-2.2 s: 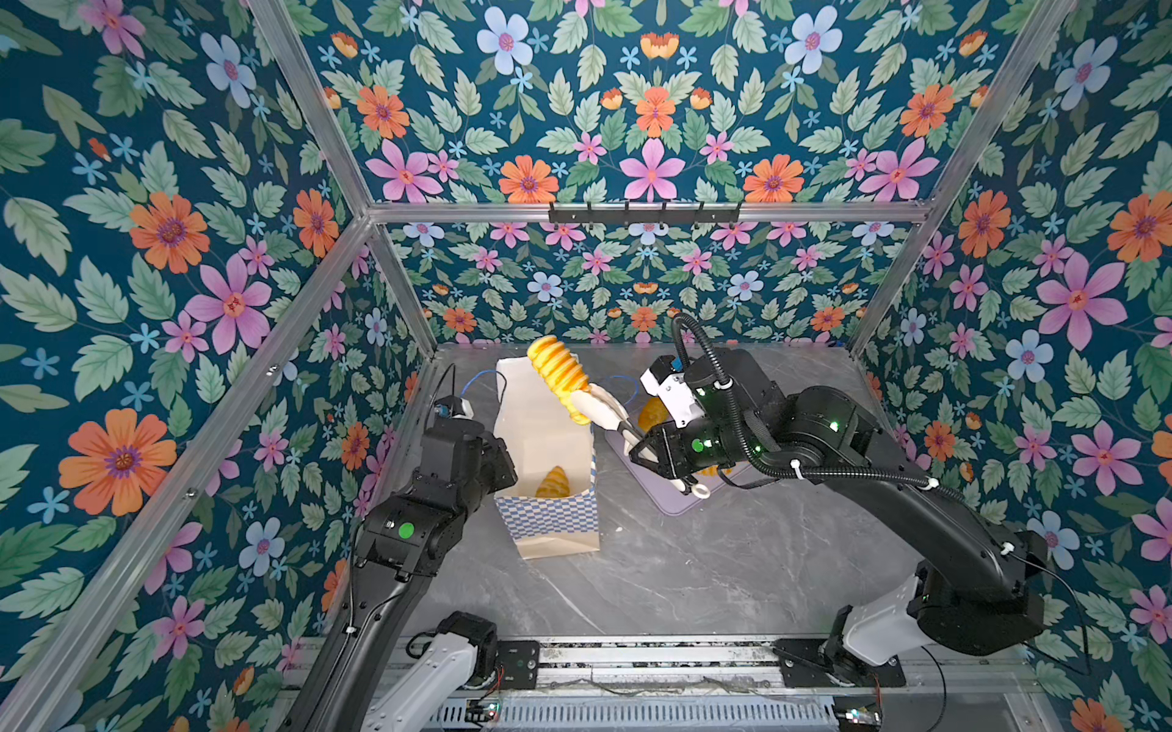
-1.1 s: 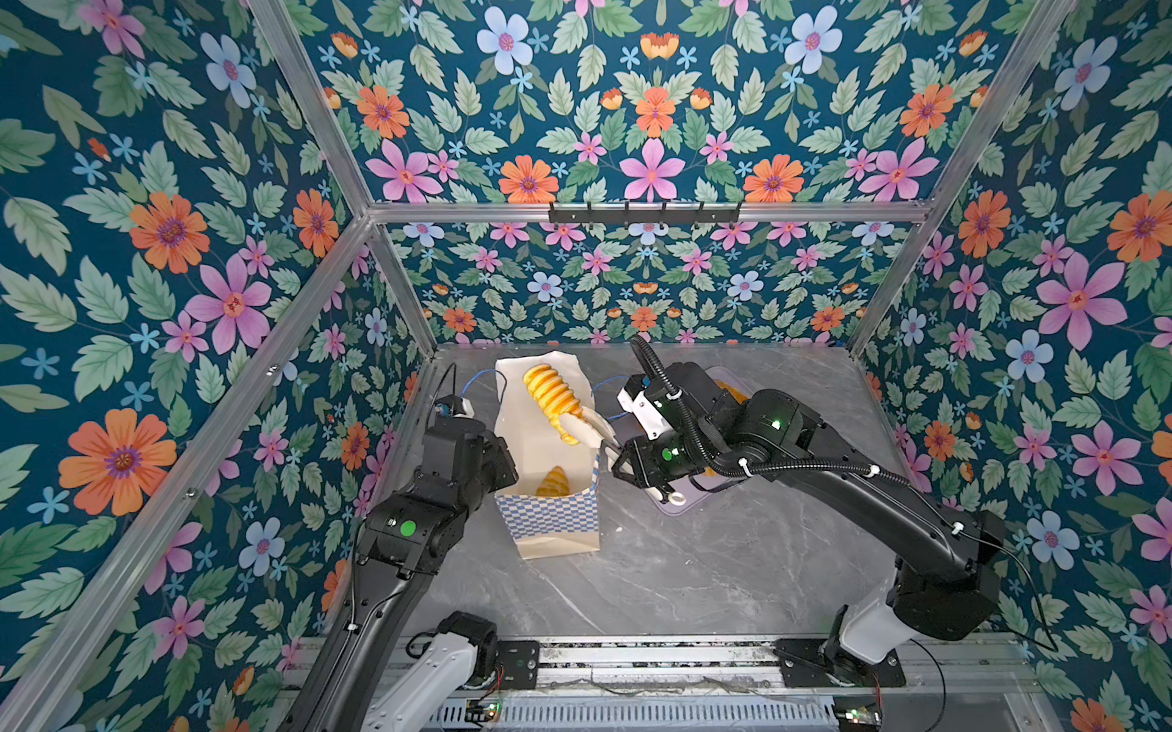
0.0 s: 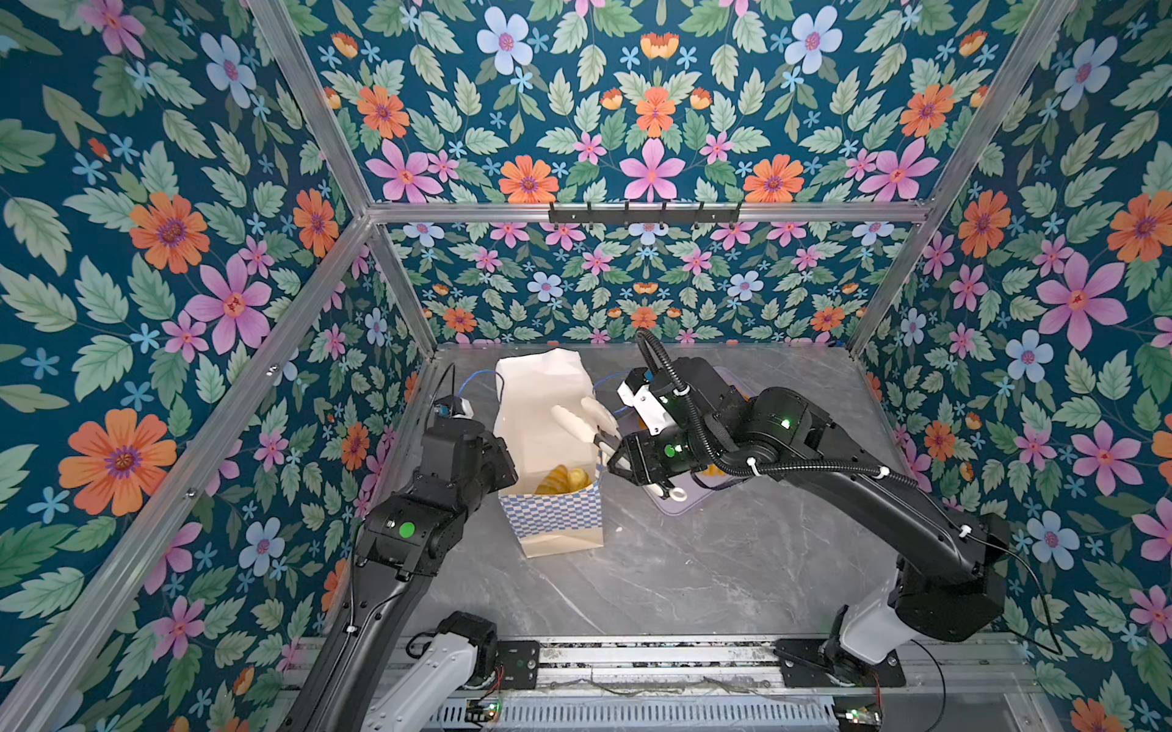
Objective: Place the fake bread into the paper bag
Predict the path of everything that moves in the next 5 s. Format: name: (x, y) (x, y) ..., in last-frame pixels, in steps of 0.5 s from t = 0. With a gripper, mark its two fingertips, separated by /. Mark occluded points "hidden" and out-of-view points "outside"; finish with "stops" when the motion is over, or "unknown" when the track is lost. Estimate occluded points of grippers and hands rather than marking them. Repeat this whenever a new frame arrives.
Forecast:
white-tipped tongs: (613, 447) (628, 426) (692, 408) (727, 417) (724, 417) (711, 410) (695, 409) stops
robot's right gripper: (610, 466)/(631, 460) (621, 446)/(641, 440) (681, 425)/(701, 423) (719, 432)/(738, 435) (713, 429)/(729, 435) (697, 418)/(713, 425) (682, 416)/(698, 424) (675, 416)/(691, 425) stops

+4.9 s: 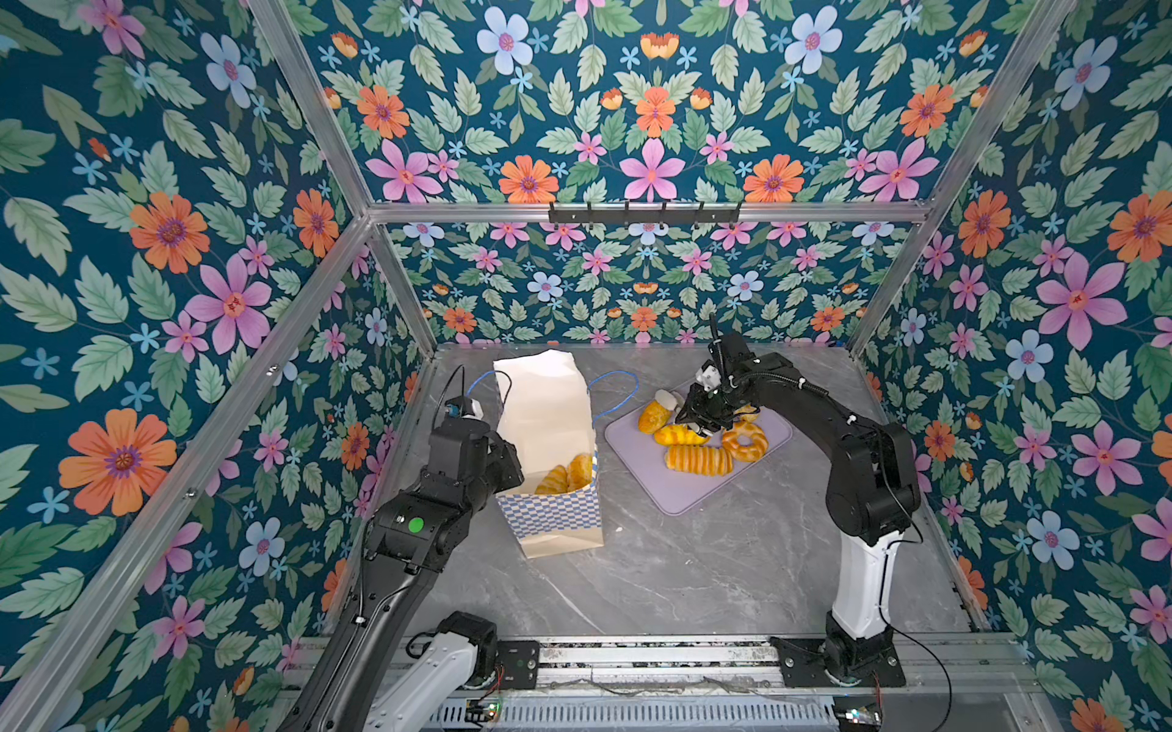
oval golden bun: (656, 414) (657, 406) (675, 414) (687, 419) (694, 415) (689, 381) (634, 360) (562, 376) (562, 406) (557, 423) (546, 444)
white-tipped tongs: (689, 412) (694, 406) (710, 416) (720, 422) (725, 419) (729, 393) (684, 375) (616, 385) (605, 403) stops
robot's right gripper: (677, 421)/(688, 426) (682, 414)/(690, 418) (696, 422)/(705, 426) (713, 435)/(722, 438) (716, 436)/(726, 439) (726, 404)/(736, 407) (692, 370)/(702, 371) (612, 401)/(623, 397) (604, 420)/(615, 417) stops

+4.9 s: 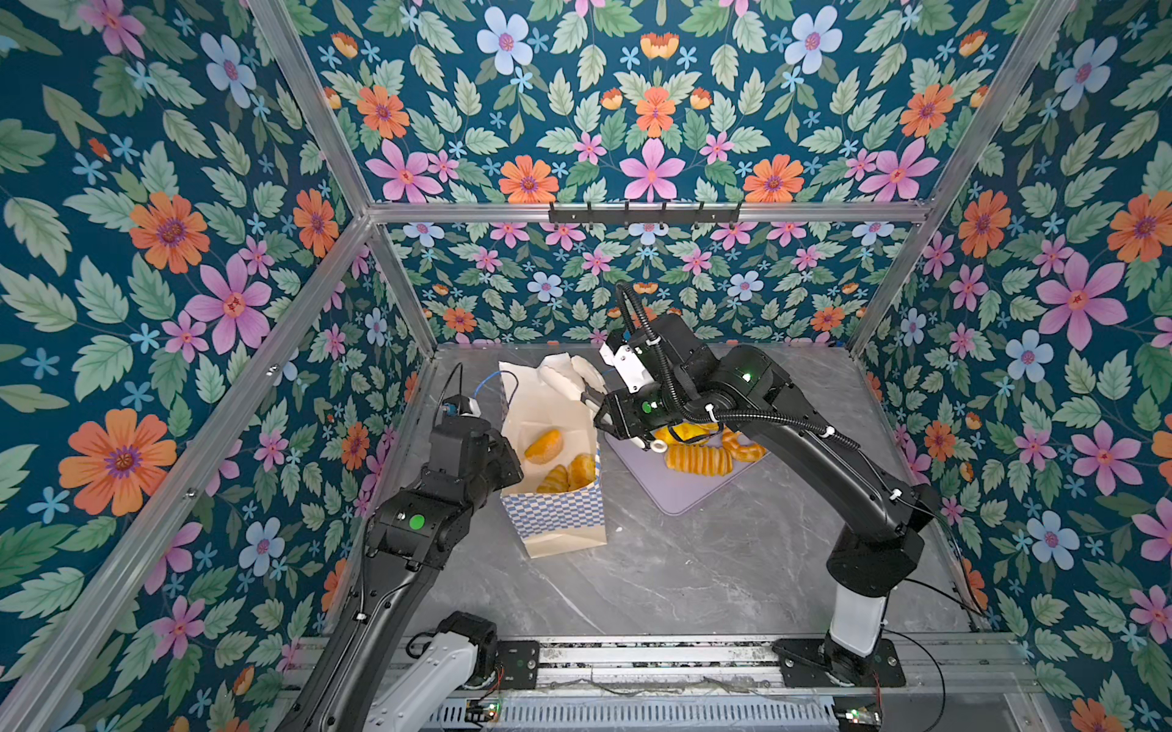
white-tipped tongs: (599, 403) (615, 388) (682, 378) (735, 409) (757, 448) (755, 469) (751, 478) (747, 478) (738, 472) stops
robot's right gripper: (597, 422)/(618, 415) (612, 405)/(633, 398) (674, 392)/(695, 389) (724, 420)/(743, 424) (747, 459)/(763, 469) (743, 481)/(758, 491) (740, 490)/(754, 500) (734, 490)/(748, 501) (727, 484)/(741, 495) (722, 484)/(735, 496) (727, 481)/(734, 487)

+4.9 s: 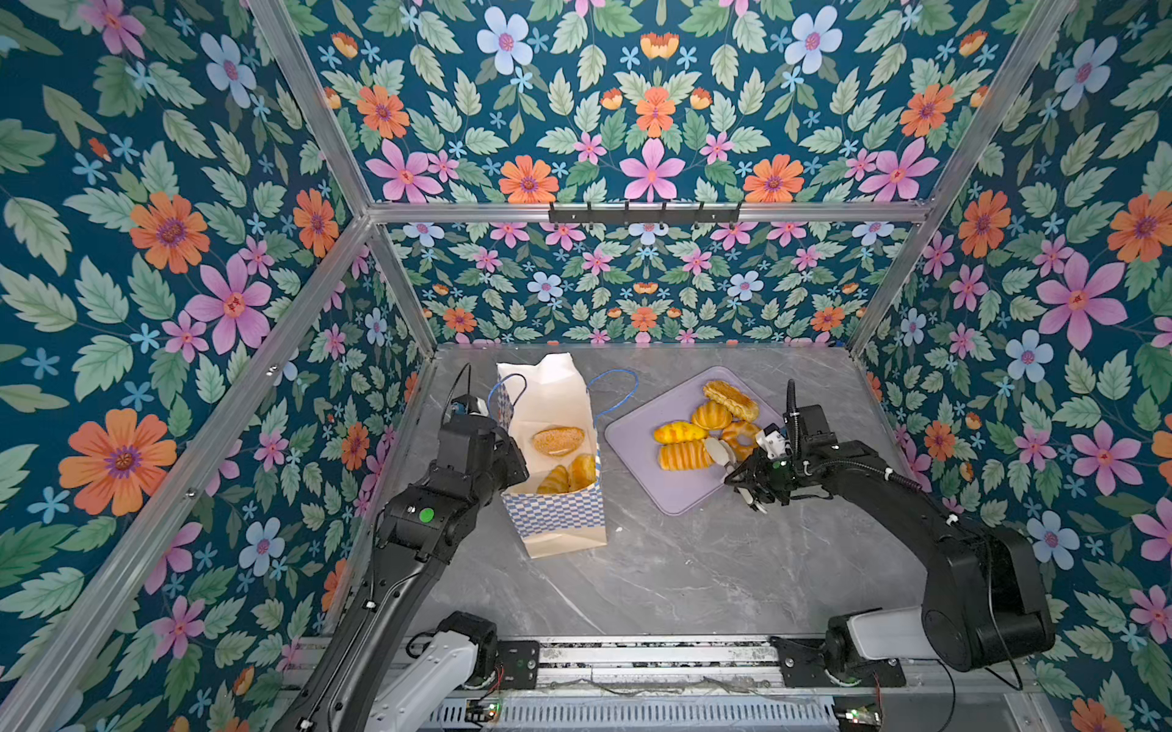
long ridged bread loaf: (690, 454) (694, 441) (700, 421) (707, 397) (707, 355) (686, 319) (634, 318) (586, 344) (564, 377) (556, 409) (553, 438)
white-tipped tongs: (736, 470) (743, 461) (750, 446) (758, 426) (764, 394) (750, 364) (705, 359) (654, 374) (623, 397) (610, 419) (608, 425)
robot's right gripper: (725, 481)/(733, 488) (731, 472)/(738, 478) (736, 459)/(743, 465) (746, 436)/(753, 442) (755, 400)/(762, 406) (741, 369)/(746, 375) (700, 368)/(707, 372) (647, 390)/(657, 390) (616, 416)/(628, 412) (609, 440)/(620, 435) (604, 450)/(622, 441)

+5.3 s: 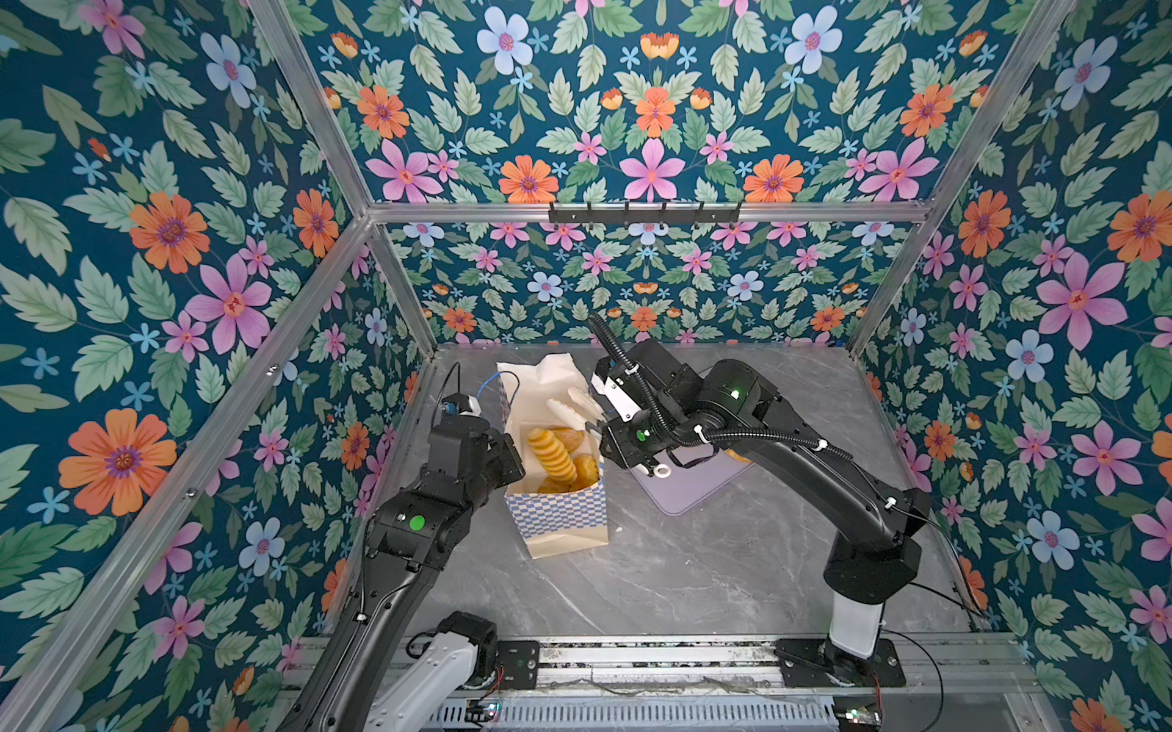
white-tipped tongs: (608, 426) (613, 415) (668, 392) (723, 407) (743, 430) (747, 439) (745, 442) (742, 441) (744, 443) stops
robot's right gripper: (604, 450)/(622, 440) (610, 438)/(629, 428) (663, 412)/(683, 405) (715, 421)/(734, 423) (737, 456)/(758, 456) (740, 465)/(760, 463) (738, 468)/(759, 465) (739, 468)/(758, 465) (744, 466)/(757, 464) stops

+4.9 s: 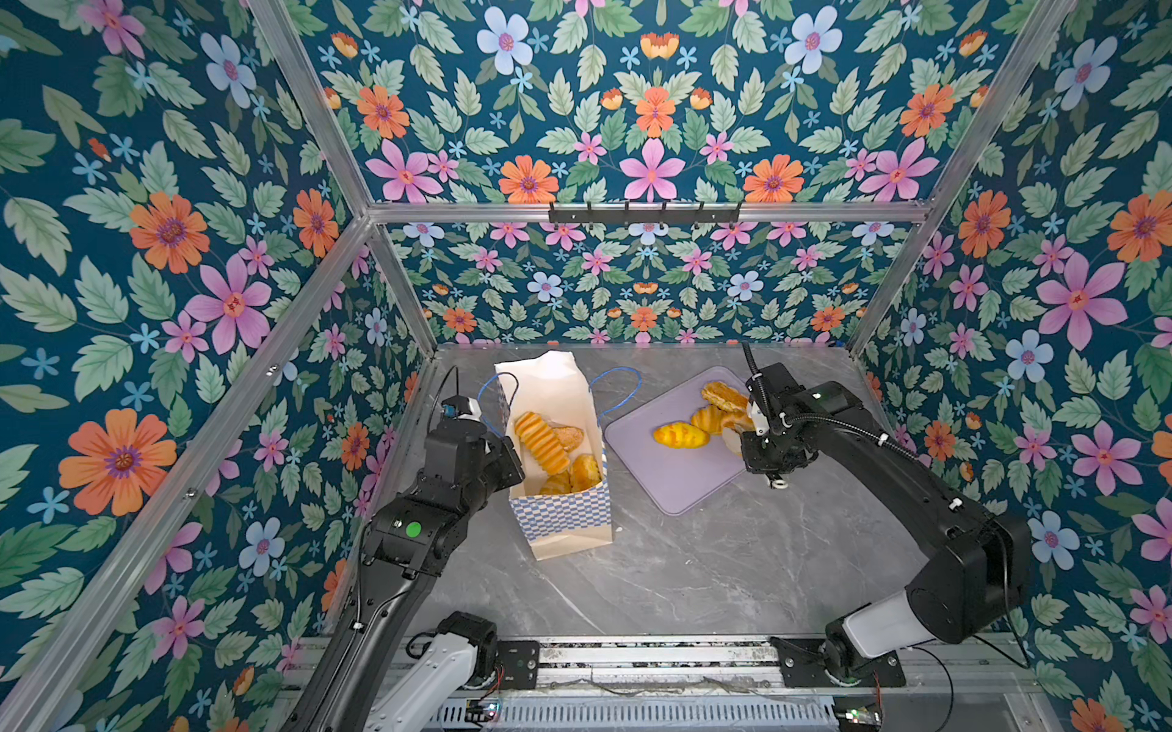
ring-shaped bread: (740, 430) (740, 401) (738, 366) (740, 350) (723, 340) (687, 337) (618, 348) (570, 372) (561, 394) (564, 398) (567, 456)
white-tipped tongs: (753, 450) (755, 428) (758, 404) (764, 395) (753, 392) (724, 389) (665, 398) (619, 415) (605, 430) stops
robot's right gripper: (749, 468)/(761, 468) (750, 450)/(762, 450) (750, 420)/(761, 421) (753, 408)/(765, 409) (743, 403)/(753, 405) (718, 403)/(727, 403) (665, 414)/(674, 412) (614, 434)/(624, 430) (603, 452)/(614, 447) (600, 456)/(617, 448) (606, 448)/(625, 440)

